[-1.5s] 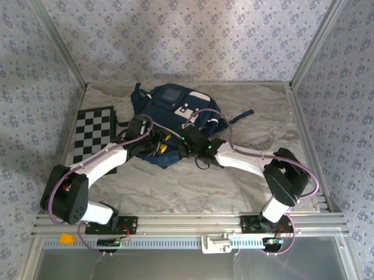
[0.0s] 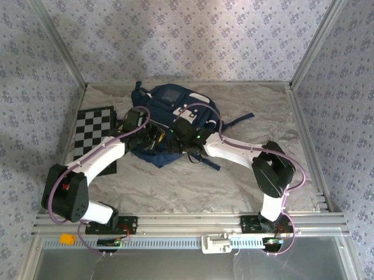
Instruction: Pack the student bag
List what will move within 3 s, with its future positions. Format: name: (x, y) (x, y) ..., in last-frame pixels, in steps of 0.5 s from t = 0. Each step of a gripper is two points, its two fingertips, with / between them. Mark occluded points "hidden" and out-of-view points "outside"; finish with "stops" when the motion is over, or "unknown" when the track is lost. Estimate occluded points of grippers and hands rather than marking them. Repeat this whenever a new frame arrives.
robot's left gripper: (163, 134)/(163, 134) (163, 134)/(163, 134) (163, 134)/(163, 134) (156, 144)/(163, 132) (99, 140)/(119, 130) (103, 141)/(123, 138) (103, 136)/(123, 133)
robot's right gripper: (172, 147)/(183, 144) (176, 141)/(181, 140) (190, 135)/(195, 134) (203, 132)/(218, 132) (257, 136)/(278, 140) (251, 136)/(271, 138) (251, 135)/(271, 136)

